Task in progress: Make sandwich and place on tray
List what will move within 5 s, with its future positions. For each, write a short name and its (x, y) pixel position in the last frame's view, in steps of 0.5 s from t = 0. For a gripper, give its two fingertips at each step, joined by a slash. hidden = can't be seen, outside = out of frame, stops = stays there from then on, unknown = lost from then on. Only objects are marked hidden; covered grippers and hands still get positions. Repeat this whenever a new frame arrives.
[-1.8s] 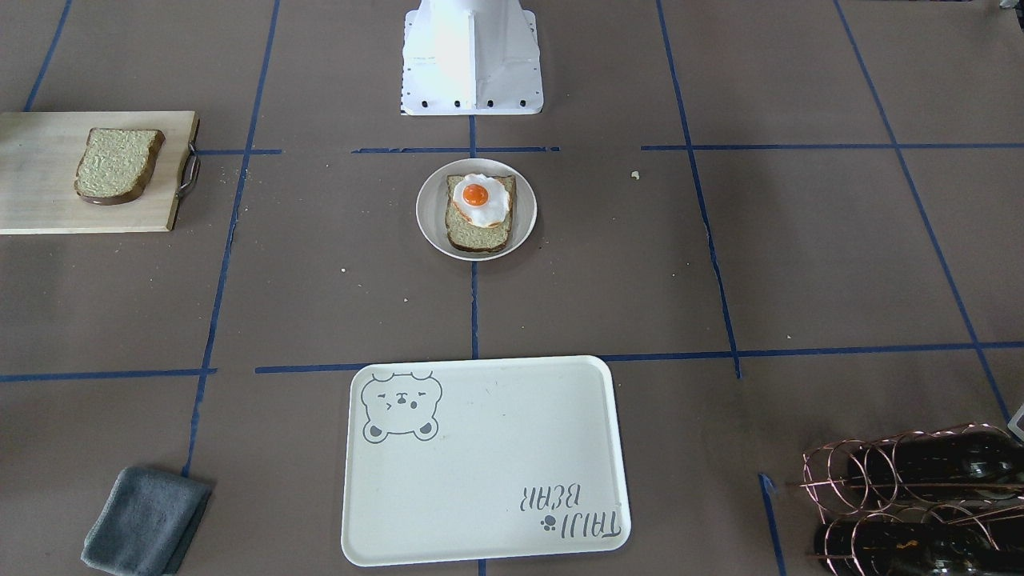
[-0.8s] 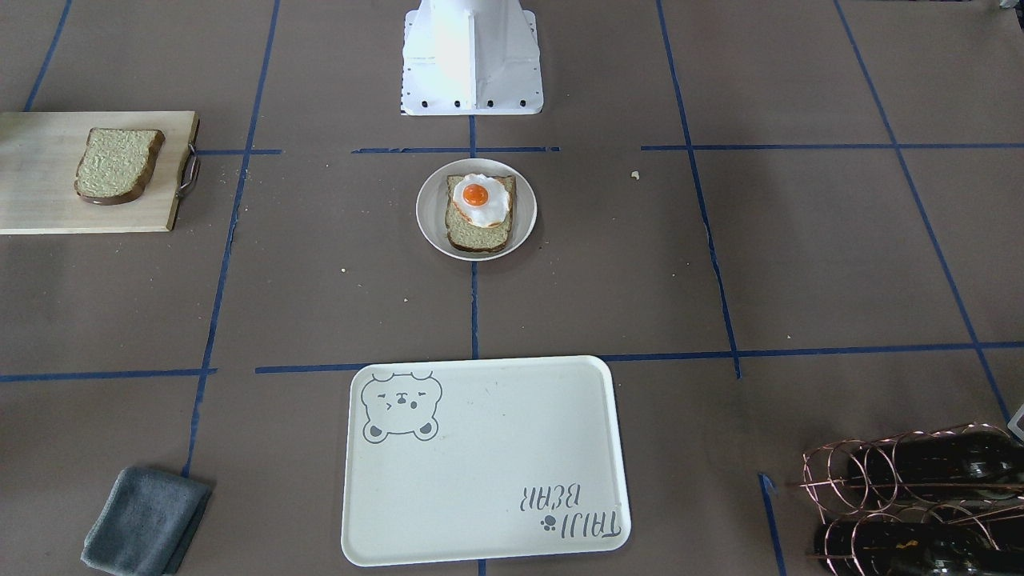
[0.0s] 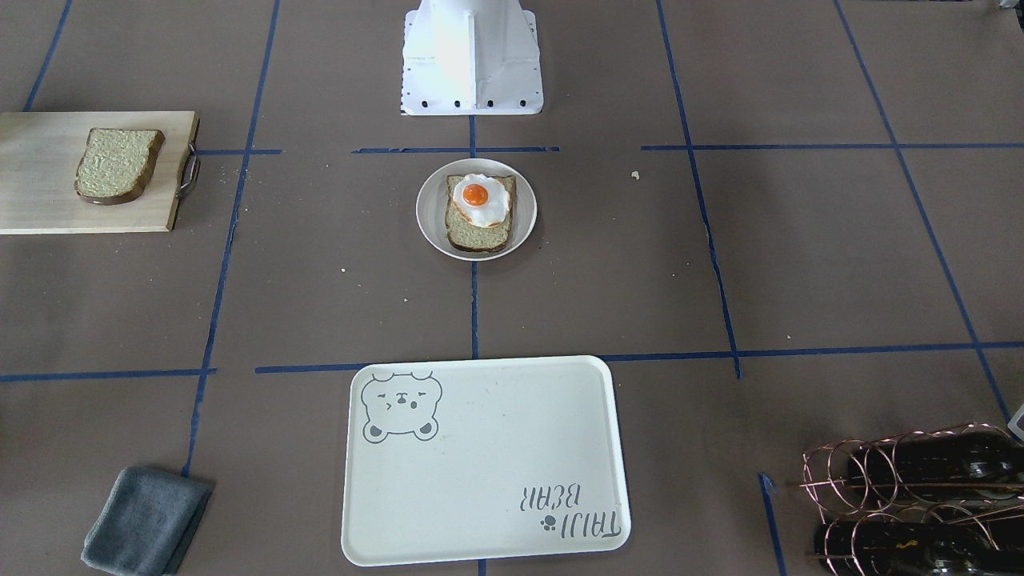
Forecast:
plain bread slice: (118, 165) (118, 165) (118, 165) (119, 165) (119, 165) (120, 165) (123, 165) (150, 164) (181, 162) (297, 170) (426, 179)
robot's right gripper: outside (44, 217)/outside (95, 181)/(49, 190) (91, 164)/(46, 172) (99, 161)/(65, 168) (105, 161)/(82, 165) (98, 163)/(94, 164) (100, 156)/(96, 157) (128, 152)/(126, 153) (254, 169)/(252, 170) (424, 172)/(422, 173)

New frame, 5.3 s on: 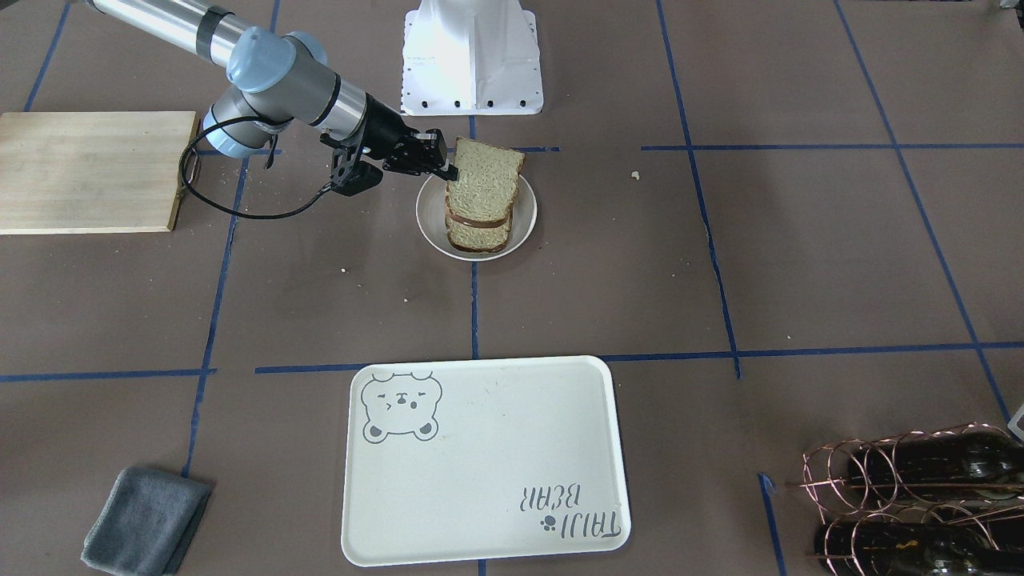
robot's left gripper: outside outside outside outside/(1017, 203) (860, 233)/(807, 220) (614, 190)/(582, 188) (552, 181)/(525, 182) (543, 186)/(520, 187) (540, 200)/(519, 200) (537, 204)/(518, 204) (529, 206)/(521, 206)
robot's right gripper: (453, 175)/(451, 175) (452, 183)/(450, 184) (448, 190)/(446, 191) (457, 186)/(437, 194) (423, 185)/(386, 202) (351, 241)/(309, 246) (336, 251)/(292, 256) stops

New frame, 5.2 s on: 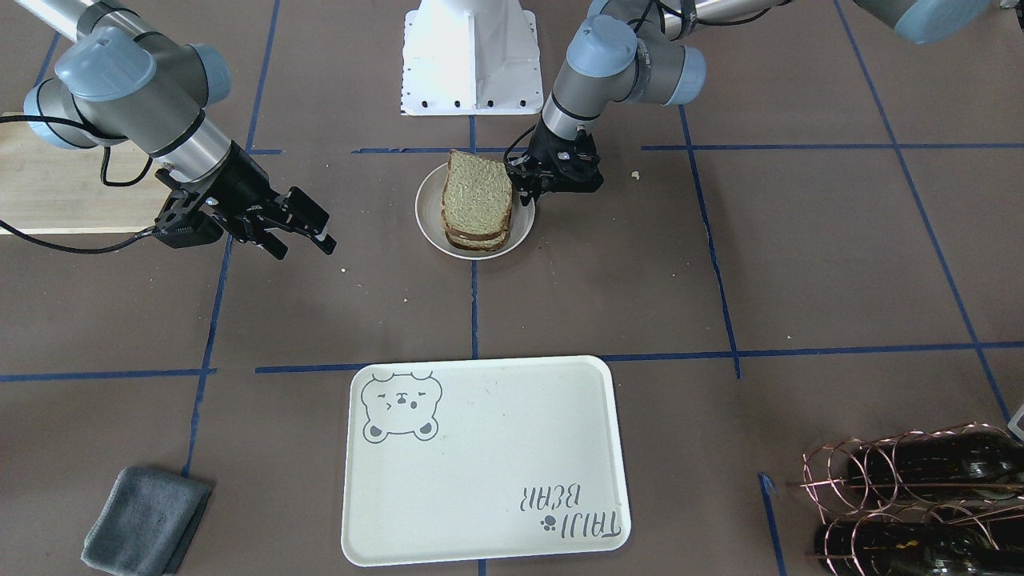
plain bread slice: (477, 195) (462, 196) (451, 226) (439, 292) (446, 371) (454, 433) (465, 443) stops
round white plate: (474, 208) (462, 208) (449, 236) (439, 297) (446, 375) (455, 436) (465, 446) stops
bread slice with egg: (477, 211) (465, 211) (454, 239) (444, 300) (451, 378) (460, 438) (467, 446) stops
robot's left gripper: (525, 206)/(521, 205) (514, 202)/(511, 202) (503, 208)/(500, 208) (490, 265)/(488, 266) (486, 358)/(484, 359) (496, 389)/(494, 391) (505, 398)/(504, 400) (511, 393)/(500, 404) (533, 366)/(523, 374) (608, 281)/(594, 285) (791, 235)/(764, 232)
robot's right gripper: (330, 250)/(286, 255) (329, 247)/(285, 252) (321, 238)/(277, 244) (303, 226)/(260, 232) (290, 213)/(247, 220) (289, 212)/(247, 218) (290, 211)/(247, 218) (290, 211)/(247, 218) (290, 211)/(247, 217) (230, 220)/(186, 223) (82, 235)/(20, 241)

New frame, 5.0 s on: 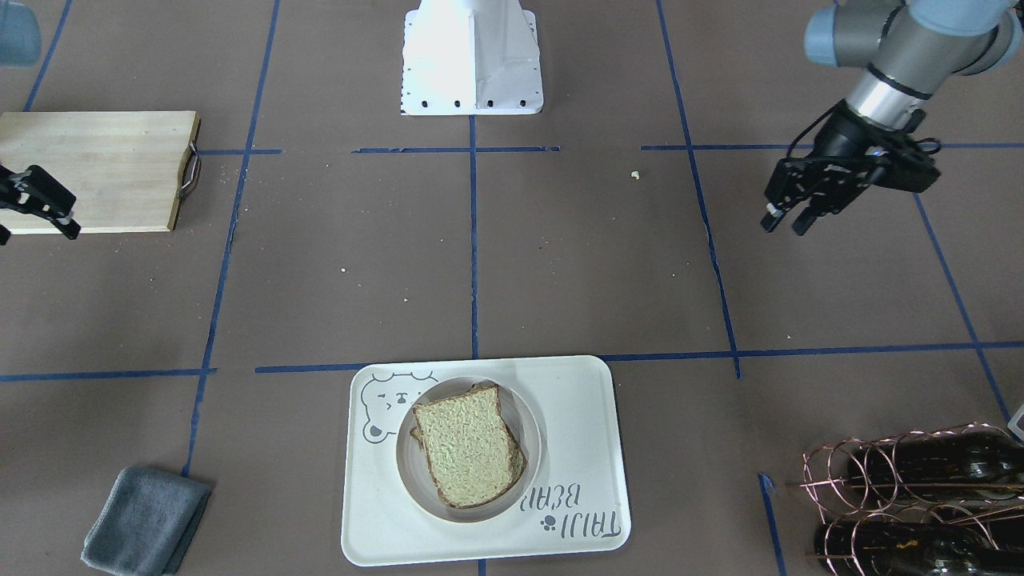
robot's left gripper: (797, 234)/(769, 231) (1022, 219)/(955, 203) outside outside outside/(1022, 153) outside outside outside outside outside outside
robot's right gripper: (78, 235)/(15, 240) outside outside outside outside outside outside outside outside stops

